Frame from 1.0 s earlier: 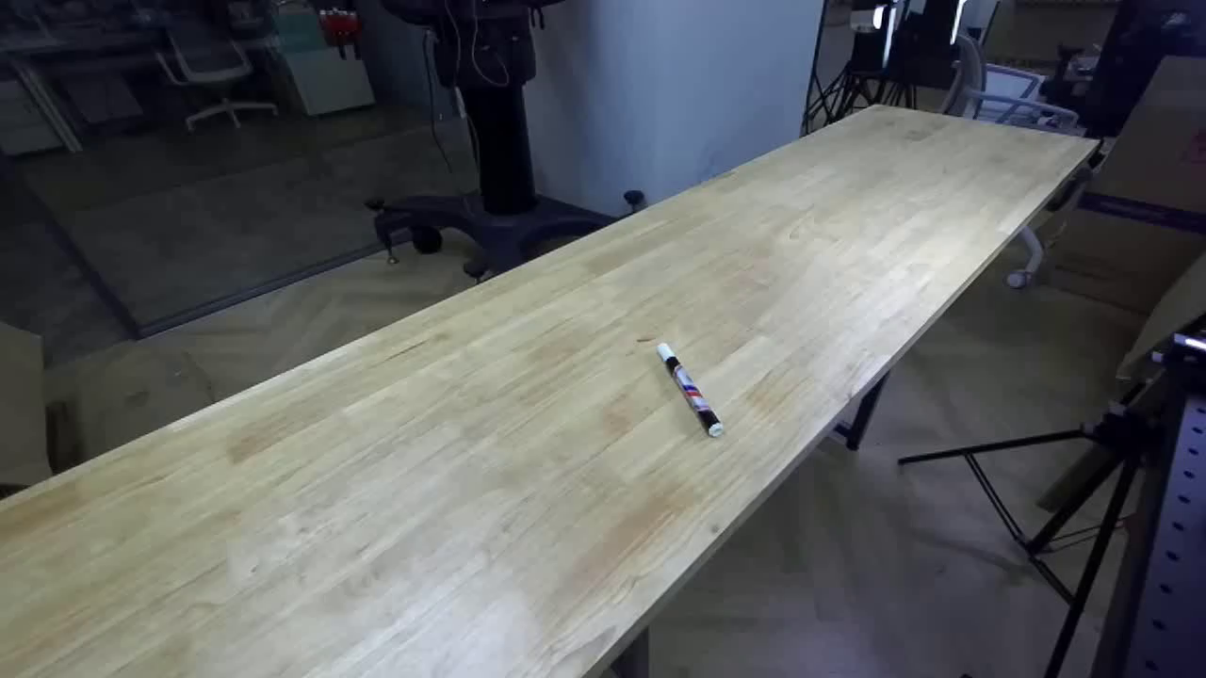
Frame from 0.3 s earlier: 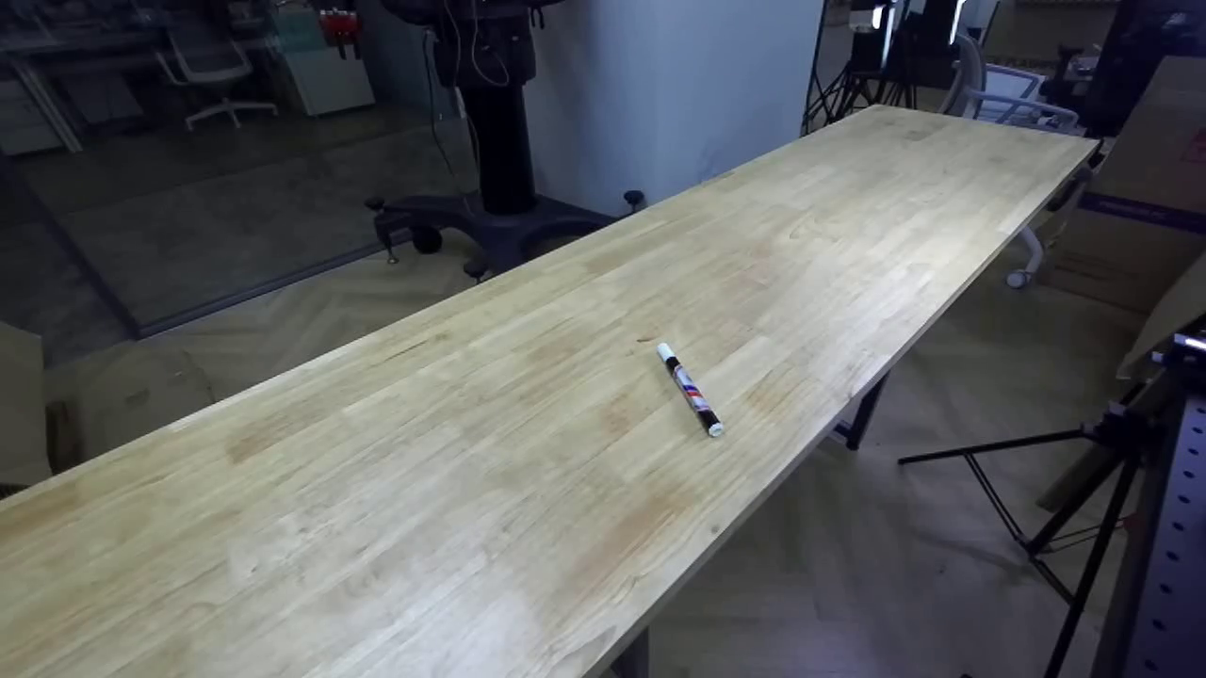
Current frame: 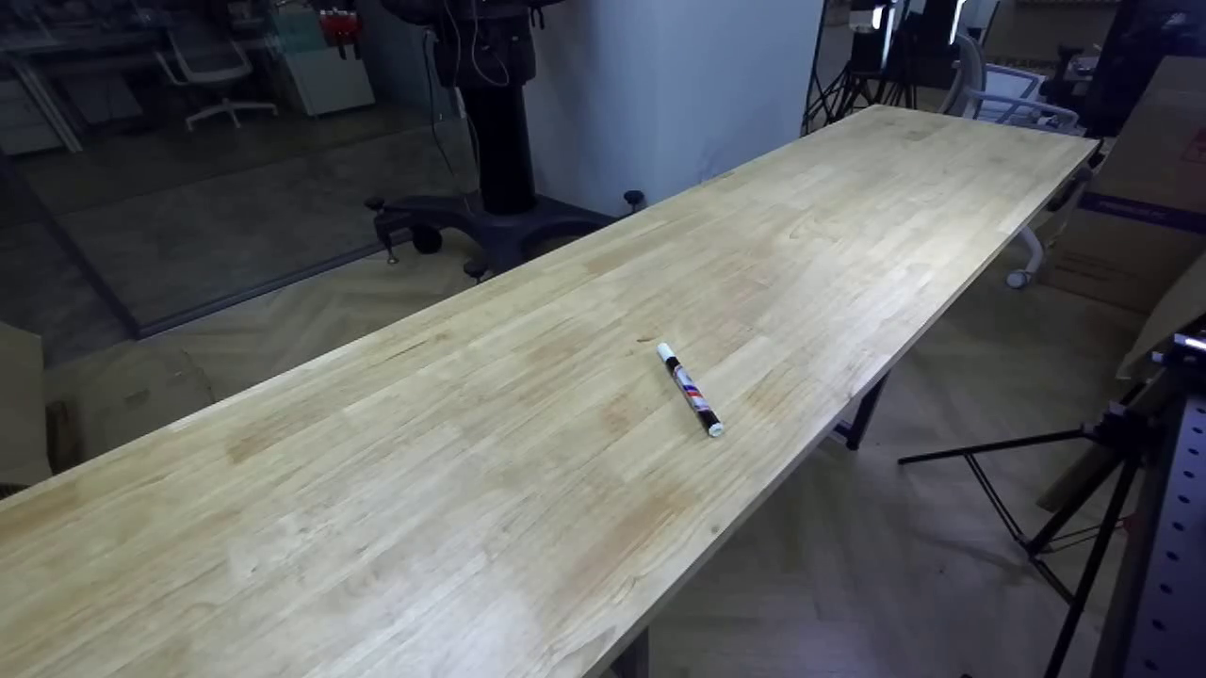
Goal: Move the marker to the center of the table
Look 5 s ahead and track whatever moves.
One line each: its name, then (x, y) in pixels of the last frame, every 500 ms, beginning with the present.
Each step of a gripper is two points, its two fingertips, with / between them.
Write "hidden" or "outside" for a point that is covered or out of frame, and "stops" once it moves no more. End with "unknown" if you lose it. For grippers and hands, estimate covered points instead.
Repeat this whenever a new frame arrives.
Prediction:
black and white marker: (690, 390) (690, 390) (690, 390) (690, 390) (690, 390) (690, 390) (690, 390) (685, 391) (678, 393) (711, 373) (690, 319)
gripper: (932, 44)/(869, 66) (855, 61)/(781, 78) (788, 196)/(711, 213) (747, 249)/(674, 269) (743, 276)/(673, 299) (729, 342)/(663, 369) (707, 372)/(647, 397) (679, 382)/(651, 394) (668, 382)/(656, 387) (699, 364)/(691, 372) (672, 308)/(666, 317)

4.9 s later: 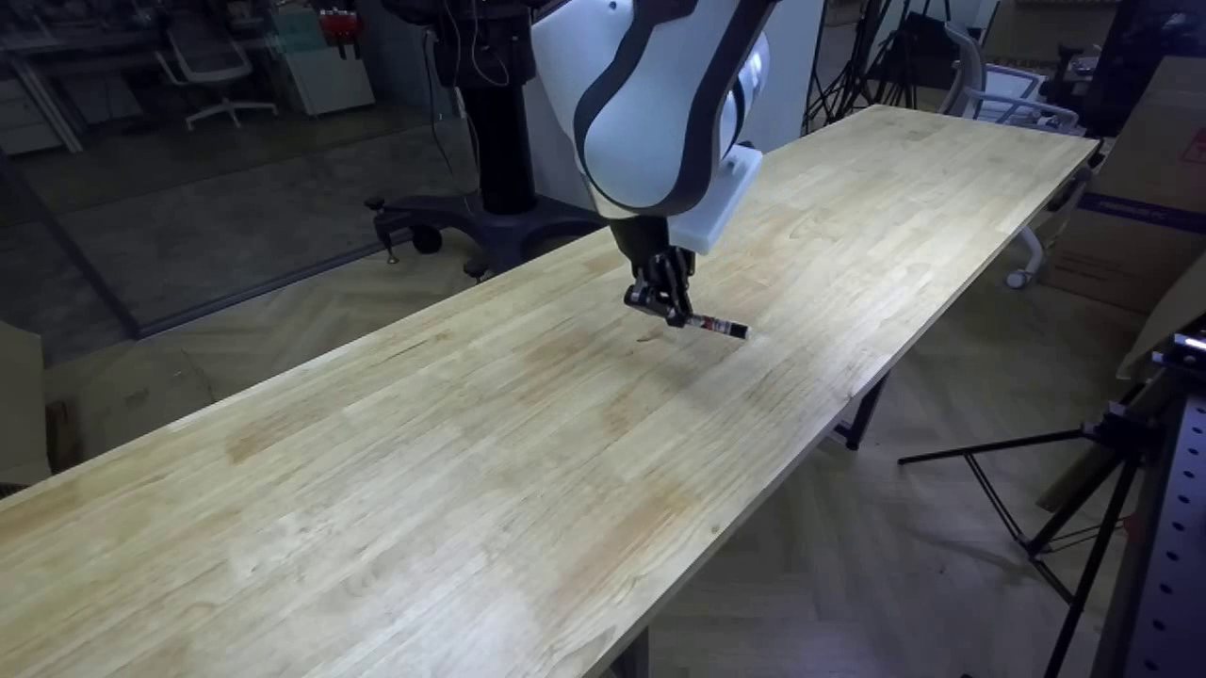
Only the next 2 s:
black and white marker: (695, 320) (657, 310) (638, 337) (630, 348) (629, 348)
gripper: (681, 314)/(676, 324) (643, 297)/(634, 305) (626, 330)/(618, 337) (624, 327)/(602, 346) (627, 306)/(579, 342)

